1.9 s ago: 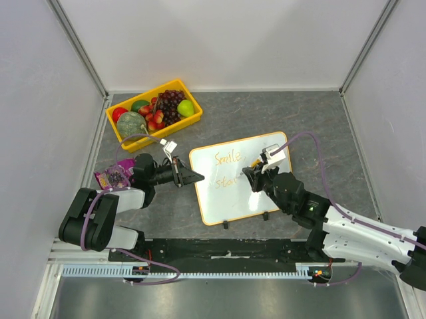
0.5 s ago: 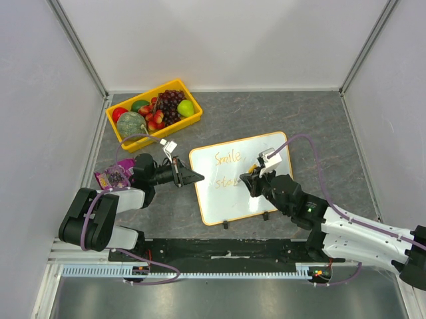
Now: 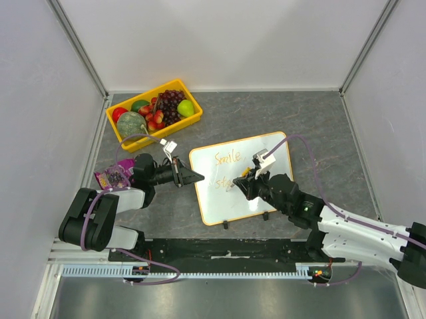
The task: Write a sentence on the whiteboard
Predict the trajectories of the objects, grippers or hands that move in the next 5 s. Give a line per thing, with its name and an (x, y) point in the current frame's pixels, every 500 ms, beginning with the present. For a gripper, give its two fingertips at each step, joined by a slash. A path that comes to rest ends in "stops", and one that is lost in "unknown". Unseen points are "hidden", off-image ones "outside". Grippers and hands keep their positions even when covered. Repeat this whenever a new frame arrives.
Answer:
orange and white marker: (238, 179) (246, 166) (261, 161) (269, 164) (267, 165) (265, 164) (260, 161) (260, 161) (261, 164) (261, 168) (261, 170)
robot's right gripper: (236, 179)/(236, 179) (239, 166)/(240, 166) (258, 161)/(258, 161) (264, 164)/(265, 164) (264, 164)/(265, 164) (261, 163)/(261, 163) (256, 159)/(257, 159) (257, 159)/(257, 159) (258, 162)/(258, 162) (259, 169)/(260, 169) (258, 169)/(258, 169)

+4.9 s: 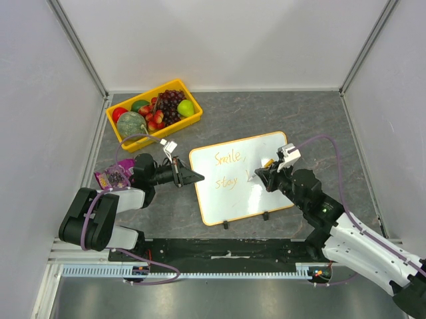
orange and white marker: (261, 170) (261, 167) (264, 164) (262, 166) (264, 168) (265, 168) (266, 164) (267, 165) (267, 167) (267, 163) (267, 160)
robot's right gripper: (258, 169)/(258, 169) (258, 166)/(258, 166) (262, 163)/(262, 163) (259, 165)/(260, 165) (261, 168)/(262, 167) (262, 167)/(263, 167) (263, 163)/(264, 163) (264, 164)/(265, 163) (264, 168)/(265, 168) (264, 162)/(264, 162) (264, 160)/(264, 160)

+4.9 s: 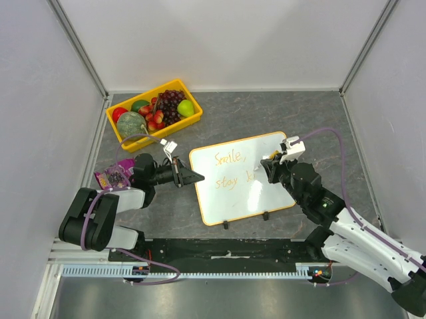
orange and white marker: (267, 160) (268, 160) (269, 162) (269, 164) (270, 166) (269, 167) (269, 167) (271, 163) (273, 163) (273, 166) (276, 163)
robot's right gripper: (264, 160)/(265, 160) (265, 159)/(265, 159) (267, 162)/(268, 162) (267, 162)/(268, 162) (268, 165)/(268, 165) (267, 169)/(267, 169) (267, 165)/(267, 165) (269, 163)/(269, 163) (270, 163)/(271, 163) (271, 167)/(271, 167) (273, 162)/(273, 162)

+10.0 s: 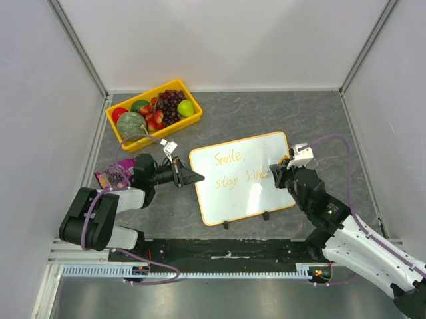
orange and white marker: (276, 166) (278, 163) (280, 162) (280, 164) (282, 162) (285, 159) (284, 160) (281, 162) (274, 166) (265, 173) (266, 181)
robot's right gripper: (273, 166)/(273, 166) (275, 162)/(276, 162) (278, 161)/(278, 161) (277, 164)/(278, 164) (278, 163)/(278, 163) (284, 156)/(284, 156) (281, 158)/(281, 158) (279, 159)/(279, 159) (273, 162)/(273, 162) (263, 173)/(263, 173) (264, 180)/(264, 180)

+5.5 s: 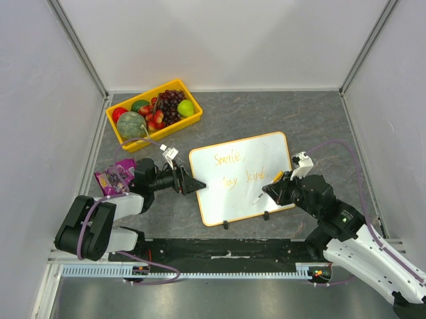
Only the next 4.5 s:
orange and white marker: (268, 188) (267, 185) (267, 182) (272, 164) (284, 153) (300, 156) (307, 154) (307, 150) (304, 152) (300, 157)
robot's right gripper: (265, 188)/(265, 188) (263, 199)/(263, 199) (263, 191)/(263, 191) (270, 160)/(271, 159) (283, 150)/(284, 150) (298, 158)/(298, 158) (314, 152)/(314, 152) (310, 150)/(310, 150) (304, 152)/(305, 153) (301, 157)/(301, 157)

